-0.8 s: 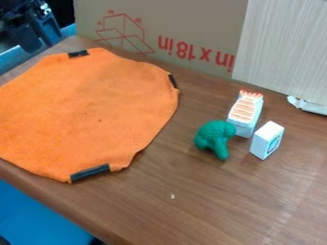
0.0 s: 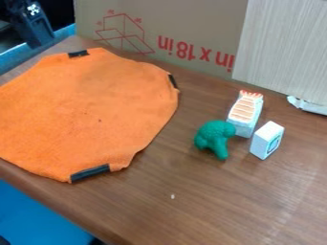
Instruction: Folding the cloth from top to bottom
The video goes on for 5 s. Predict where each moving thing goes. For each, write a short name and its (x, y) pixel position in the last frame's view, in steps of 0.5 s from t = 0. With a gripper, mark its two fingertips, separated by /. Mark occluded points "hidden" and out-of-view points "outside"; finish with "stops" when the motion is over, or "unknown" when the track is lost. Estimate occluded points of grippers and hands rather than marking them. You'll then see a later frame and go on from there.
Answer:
black robot gripper: (37, 46)/(49, 39) (29, 34)/(37, 30) (32, 38)/(39, 34) (37, 46)/(45, 42) (43, 54)/(50, 50) (51, 55)/(58, 51) (61, 51)/(67, 49) (65, 60)/(71, 56) (67, 62)/(74, 59) (68, 63)/(76, 60) (65, 61)/(73, 57)

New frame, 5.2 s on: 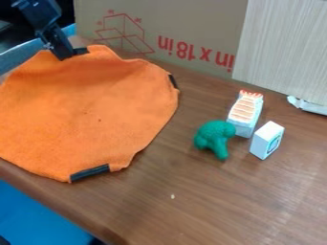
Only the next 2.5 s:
orange cloth: (82, 111) (82, 113) (82, 122) (83, 129) (80, 133) (79, 134)
black robot gripper: (63, 59)/(72, 55) (58, 66)/(67, 62) (58, 89)/(69, 84) (60, 117)/(72, 111) (56, 142)/(69, 137) (60, 149)/(73, 127)

